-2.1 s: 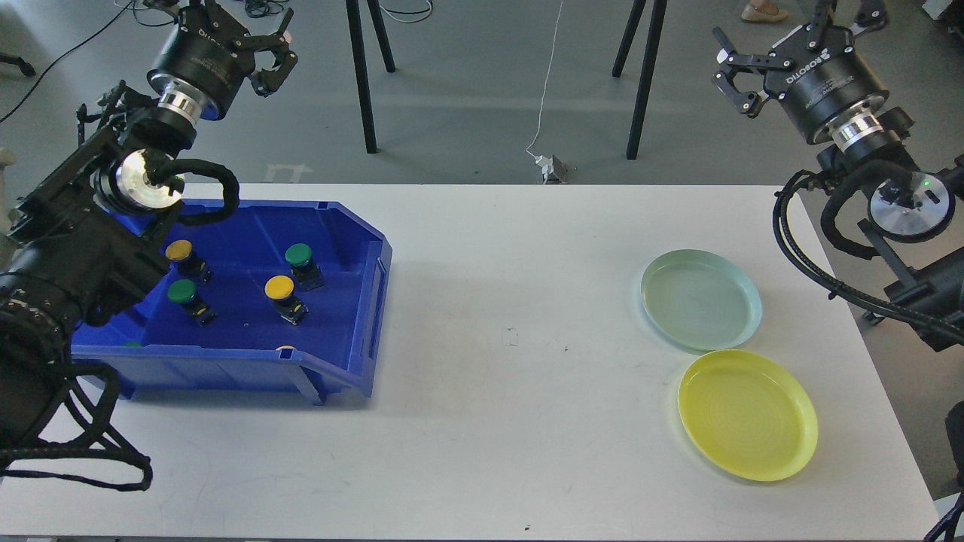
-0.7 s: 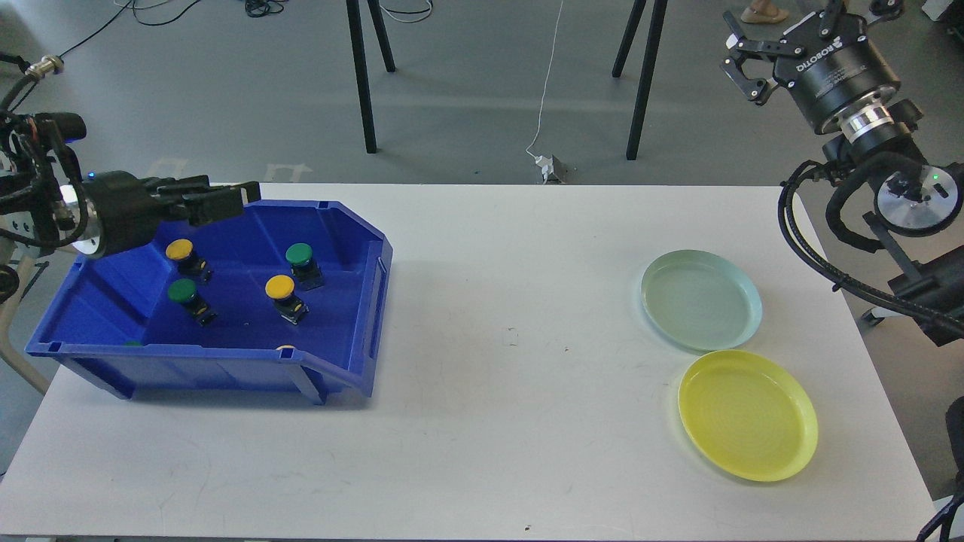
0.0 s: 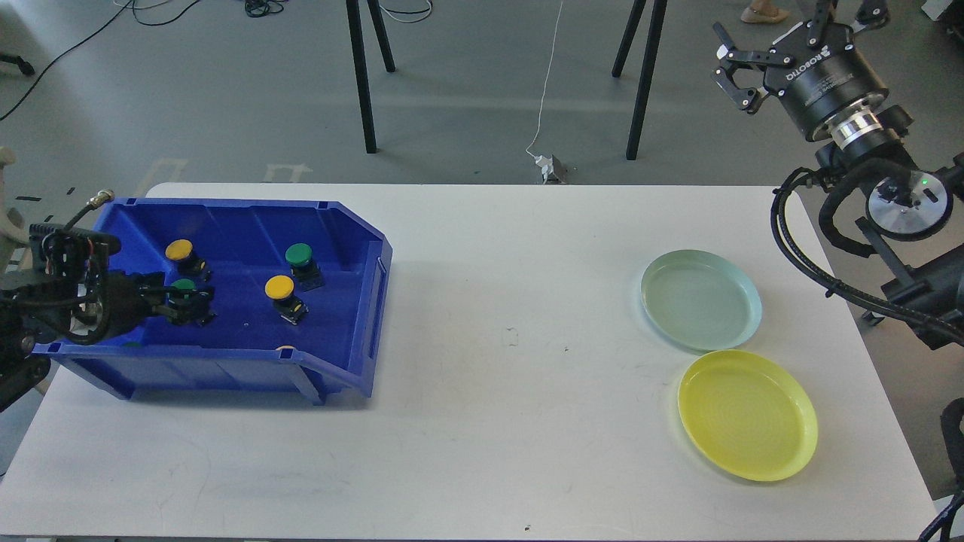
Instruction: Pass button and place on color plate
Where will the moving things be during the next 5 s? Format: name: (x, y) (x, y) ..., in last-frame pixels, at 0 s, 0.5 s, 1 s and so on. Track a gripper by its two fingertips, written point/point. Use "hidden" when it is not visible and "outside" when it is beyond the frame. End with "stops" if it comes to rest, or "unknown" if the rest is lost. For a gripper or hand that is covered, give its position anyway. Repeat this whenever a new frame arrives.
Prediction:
green push button: (191, 301) (196, 300) (198, 300) (200, 297) (198, 281) (192, 222) (320, 65) (528, 65) (563, 81) (576, 85) (573, 89)
robot's left gripper: (201, 295)/(153, 284) (205, 293)/(159, 285) (203, 296)/(160, 290) (196, 290)/(178, 287) (200, 272)/(183, 269) (159, 220)/(140, 213) (324, 46)/(308, 41) (512, 38)/(500, 44) (541, 54)/(530, 59) (554, 60)/(542, 65) (551, 62)/(539, 67)
robot's right gripper: outside/(719, 17) outside/(718, 17) outside/(720, 17) outside/(719, 19) outside/(720, 20) outside/(734, 17) outside/(757, 51) (714, 62)/(653, 129) (623, 53)/(570, 123) (613, 49)/(565, 115) (563, 77)/(551, 95)

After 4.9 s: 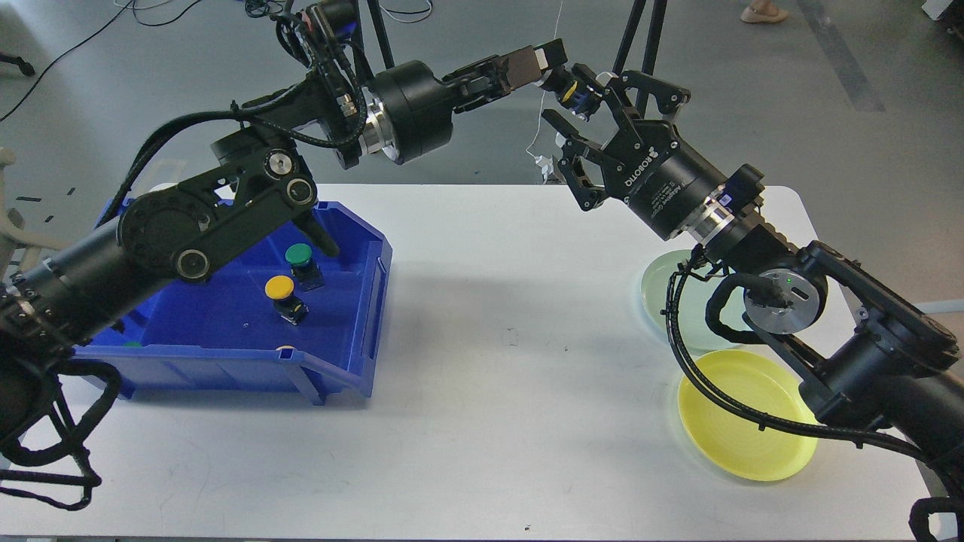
green push button: (569, 87) (607, 108) (645, 128) (740, 232) (735, 270) (727, 275) stops
robot's left gripper: (551, 62)/(540, 67) (559, 64)/(529, 77) (524, 19)/(489, 57) outside/(475, 39) outside/(477, 44) outside/(479, 48) outside/(476, 42) (413, 71)/(376, 90) (296, 251)/(256, 223) (296, 279)/(257, 257) (289, 290)/(253, 270)
robot's right gripper: (563, 77)/(551, 95) (564, 77)/(552, 96) (629, 99)/(616, 118) (765, 226)/(756, 243) (727, 275)/(719, 291) (733, 273)/(715, 306) (737, 225)/(705, 274) (892, 19)/(807, 81) outside/(814, 54) outside/(809, 63) (895, 4)/(805, 67)

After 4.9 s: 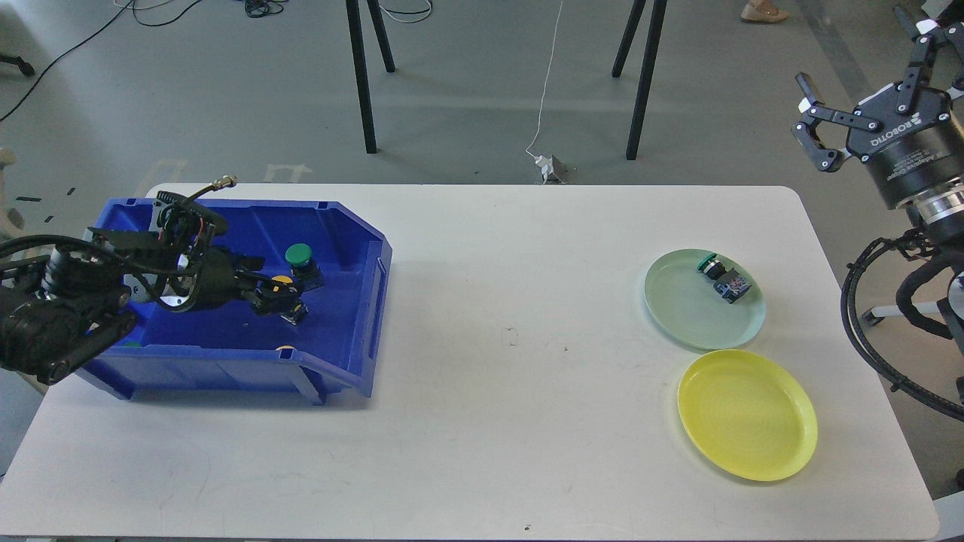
yellow push button: (286, 300) (288, 298) (291, 297) (283, 162) (429, 86) (564, 127) (573, 134) (568, 137) (566, 141) (571, 140) (668, 181)
robot's left gripper: (293, 288)/(255, 267) (289, 294)/(268, 282) (288, 289)/(274, 281) (264, 193)/(251, 185) (424, 65)/(415, 59) (570, 123)/(560, 114) (560, 125)/(551, 116) (558, 126)/(549, 118) (556, 131)/(547, 122) (564, 141)/(527, 107) (512, 18)/(477, 28)
robot's right gripper: (895, 4)/(805, 67) (894, 8)/(805, 70) (894, 8)/(805, 70) (897, 4)/(807, 67) (801, 66)/(733, 125) (661, 91)/(608, 153) (622, 106)/(575, 175) (593, 112)/(570, 148) (577, 131)/(569, 146) (581, 130)/(575, 142) (652, 157)/(645, 168)

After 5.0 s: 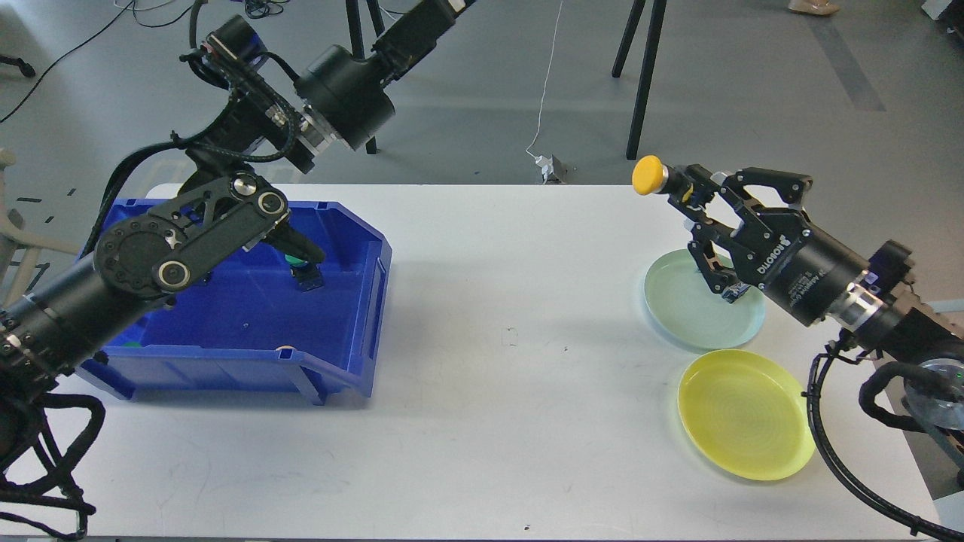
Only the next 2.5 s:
yellow push button: (672, 182) (744, 317) (760, 401) (746, 396) (743, 386) (741, 381)
robot's left gripper: (504, 10)/(471, 24) outside outside outside stops
robot's right gripper: (658, 160)/(651, 171) (753, 321)/(749, 332) (765, 397)/(760, 410) (756, 388)/(746, 410) (765, 385)/(744, 428) (864, 241)/(811, 297)

